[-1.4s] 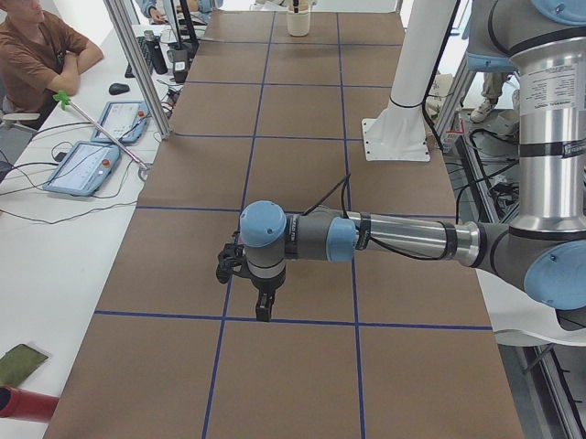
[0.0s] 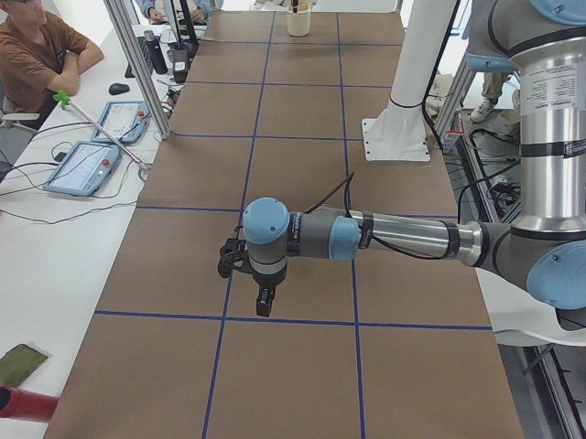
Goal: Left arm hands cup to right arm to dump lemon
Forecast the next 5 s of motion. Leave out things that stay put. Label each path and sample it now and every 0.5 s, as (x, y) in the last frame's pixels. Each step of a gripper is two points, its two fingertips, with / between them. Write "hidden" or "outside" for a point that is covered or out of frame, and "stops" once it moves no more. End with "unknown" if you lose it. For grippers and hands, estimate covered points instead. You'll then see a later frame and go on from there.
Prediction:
white cup with handle: hidden hidden hidden (276, 241) (276, 241) (276, 241) (276, 241) (276, 241) (276, 235) (276, 201) (278, 161)
robot's left gripper: (267, 309)/(275, 277) (265, 285)/(275, 255) (261, 267)/(273, 240) (264, 259)/(278, 236) (261, 256)/(275, 234) (260, 253)/(274, 232) (263, 252)/(277, 232) (267, 253)/(279, 236) (270, 242)/(272, 238) (271, 214)/(271, 213) (275, 159)/(275, 159)

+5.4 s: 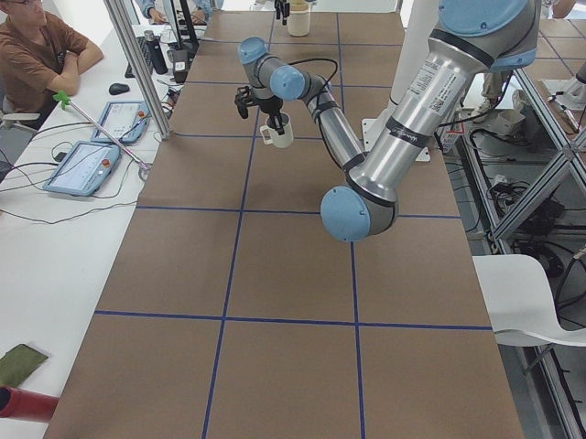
white cup with handle: (278, 131) (274, 118) (270, 105) (267, 94) (267, 92) (267, 90) (271, 91) (274, 91) (276, 91) (278, 91) (281, 90)
robot's left gripper: (282, 135)/(282, 134) (277, 108)/(277, 108) (272, 97)/(271, 96) (272, 93)/(272, 92) (273, 90)/(272, 89) (273, 88)/(273, 88) (278, 90)/(277, 90) (280, 91)/(280, 90) (281, 91)/(281, 90) (284, 90)/(284, 89) (287, 89)/(286, 88)
robot's right gripper: (285, 24)/(279, 19) (274, 35)/(267, 30) (270, 57)/(262, 50) (277, 73)/(268, 65) (285, 88)/(276, 79) (294, 97)/(284, 87) stops

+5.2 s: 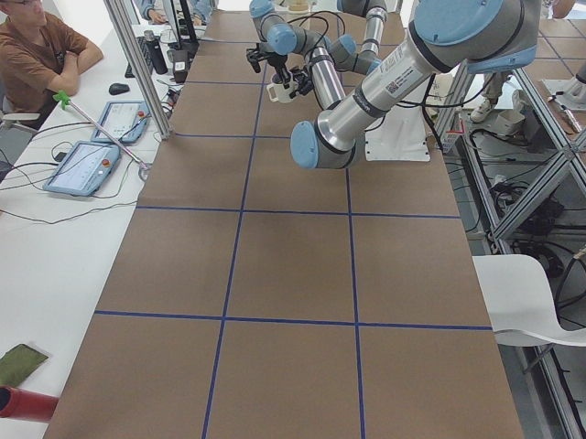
white cup with handle: (282, 90) (284, 89) (286, 89) (286, 88) (285, 86) (283, 71) (284, 45) (289, 20) (291, 9) hidden hidden
robot's left gripper: (287, 89)/(287, 88) (290, 88)/(290, 88) (292, 88)/(292, 88) (294, 87)/(293, 86) (292, 86)/(286, 76) (282, 81)/(273, 66) stops
robot's right gripper: (290, 96)/(281, 85) (290, 97)/(281, 86) (289, 97)/(281, 86) (289, 96)/(281, 87) (288, 95)/(281, 85) (286, 81)/(281, 77) (284, 52)/(279, 52) (283, 31)/(281, 32) (284, 22)/(283, 22) (289, 11)/(289, 16) outside/(293, 6)

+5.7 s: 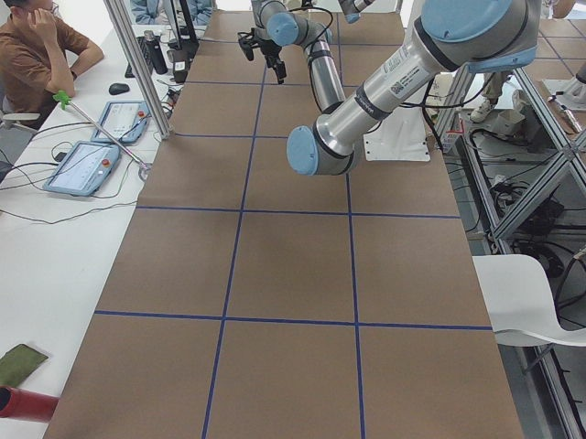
robot's right gripper: outside/(293, 6) outside/(293, 6) outside/(295, 4) outside/(296, 2) outside/(296, 1) outside outside outside outside/(289, 1) outside/(277, 4) (254, 1)/(259, 16)

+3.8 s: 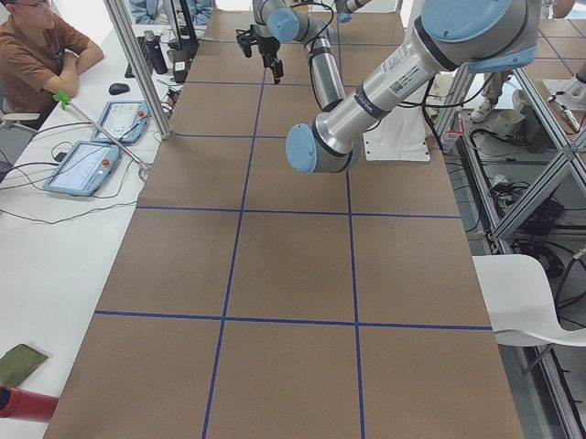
white cup with handle: hidden hidden hidden (249, 16) (236, 31) (240, 58) (250, 75) (258, 84) (264, 90) stops
robot's left gripper: (277, 84)/(268, 69) (278, 83)/(268, 68) (277, 83)/(268, 69) (271, 83)/(263, 68) (266, 84)/(259, 69) (261, 87)/(254, 71) (261, 88)/(255, 72) (260, 85)/(253, 72) (260, 85)/(253, 72) (266, 87)/(261, 76) (272, 87)/(267, 78)
robot's right gripper: outside outside/(281, 2) outside/(265, 10) (244, 16)/(248, 27) (236, 34)/(238, 39) (240, 62)/(241, 62) (251, 82)/(251, 77) (260, 92)/(259, 83) (264, 98)/(261, 87) stops

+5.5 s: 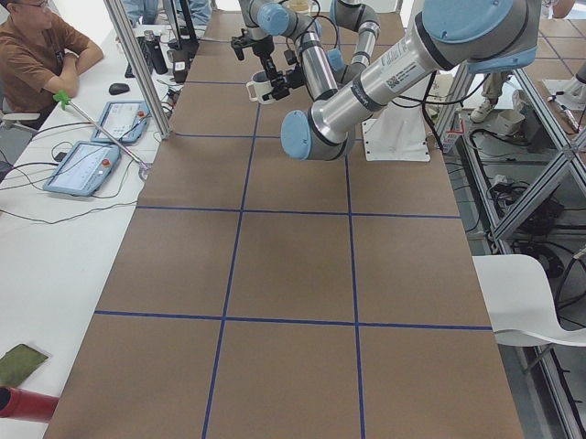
white cup with handle: (262, 89) (263, 89) (263, 89) (264, 88) (265, 88) (266, 87) (266, 87) (262, 84) (258, 82) (255, 97) (251, 117)
robot's left gripper: (275, 87)/(271, 79) (274, 87)/(270, 79) (274, 87)/(270, 80) (273, 86)/(271, 81) (273, 86)/(271, 81) (273, 83)/(272, 83) (272, 84)/(272, 83) (269, 83)/(268, 83) (262, 81)/(262, 80) (251, 81)/(251, 80) (249, 113)/(249, 112)
robot's right gripper: (263, 97)/(261, 86) (263, 96)/(261, 86) (264, 96)/(261, 86) (265, 96)/(262, 86) (267, 95)/(264, 86) (267, 95)/(264, 85) (269, 93)/(265, 83) (275, 91)/(271, 81) (284, 93)/(280, 83) (287, 88)/(282, 78) (276, 86)/(271, 77)

